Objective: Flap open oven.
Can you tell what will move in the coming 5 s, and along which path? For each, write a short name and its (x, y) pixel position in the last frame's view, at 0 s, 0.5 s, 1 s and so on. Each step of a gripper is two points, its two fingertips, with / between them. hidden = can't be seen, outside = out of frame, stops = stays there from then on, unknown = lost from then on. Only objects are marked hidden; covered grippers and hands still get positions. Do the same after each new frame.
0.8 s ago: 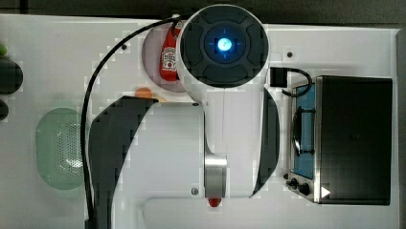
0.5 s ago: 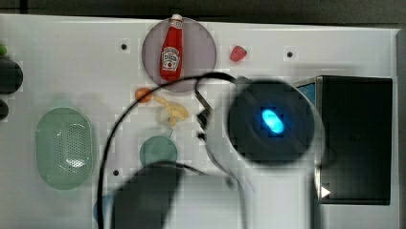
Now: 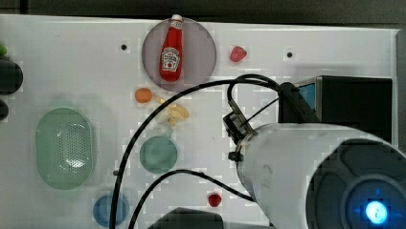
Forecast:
blue oven door with black handle: (304, 131) (304, 131) (304, 131) (304, 131) (304, 131) (304, 131) (304, 131) (297, 130) (278, 129) (270, 129) (269, 129)
gripper: (257, 162)/(237, 133) (243, 157)/(235, 144) (281, 156)/(272, 146) (312, 152)/(302, 146) (318, 144)/(306, 142) (313, 139)/(304, 138) (311, 137)/(301, 136) (300, 133)/(290, 133) (262, 128)/(253, 129) (247, 131)/(240, 132) (240, 124)/(232, 123)

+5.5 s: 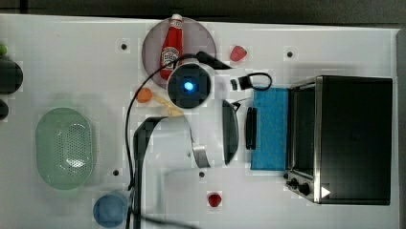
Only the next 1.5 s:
gripper: (225, 100)/(216, 94) (239, 118)/(230, 109) (242, 136)/(232, 125) (238, 138)/(228, 127)

